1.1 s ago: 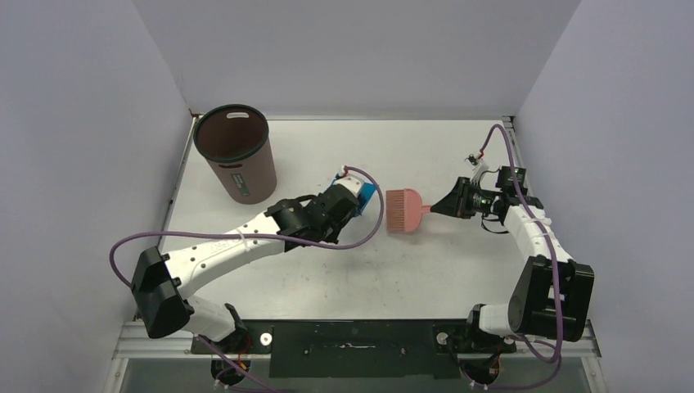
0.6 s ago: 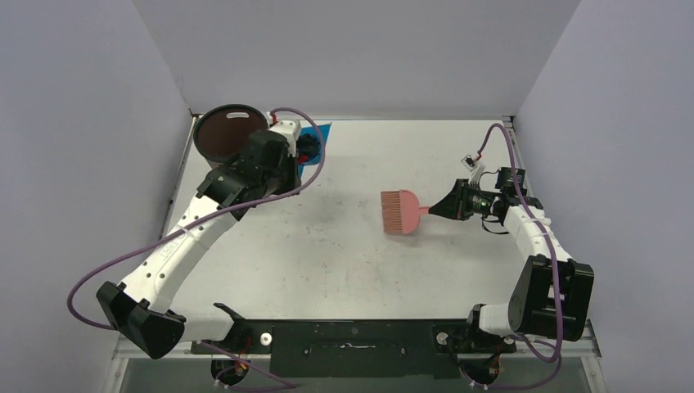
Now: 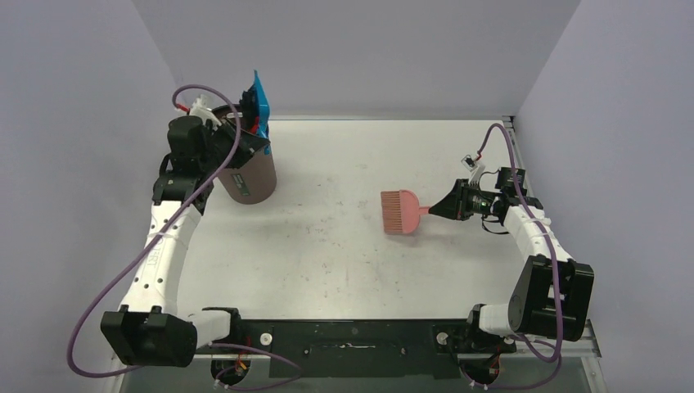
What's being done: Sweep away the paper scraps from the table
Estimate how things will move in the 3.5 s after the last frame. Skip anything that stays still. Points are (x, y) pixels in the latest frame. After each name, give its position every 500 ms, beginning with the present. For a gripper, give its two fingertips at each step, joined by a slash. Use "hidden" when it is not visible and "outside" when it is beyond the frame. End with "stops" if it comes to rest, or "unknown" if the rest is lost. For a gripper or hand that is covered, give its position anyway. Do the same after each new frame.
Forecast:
blue dustpan: (260, 107) (249, 102) (333, 121) (353, 209) (350, 216) (347, 224) stops
pink hand brush: (404, 212) (404, 212) (405, 212) (409, 212) hidden hidden hidden (422, 230)
robot's left gripper: (265, 142)/(267, 140) (263, 133)/(263, 131) (332, 158)/(334, 158) (333, 232)/(336, 233) (321, 238)/(324, 240) (321, 243)/(329, 247) (313, 223)/(331, 230) (304, 210)/(324, 216)
robot's right gripper: (430, 210)/(432, 209) (430, 211)/(432, 210) (430, 210)/(432, 210) (432, 210)/(434, 210) (455, 178)/(459, 176) (461, 194)/(465, 191) (435, 214)/(438, 209) (398, 248)/(411, 219)

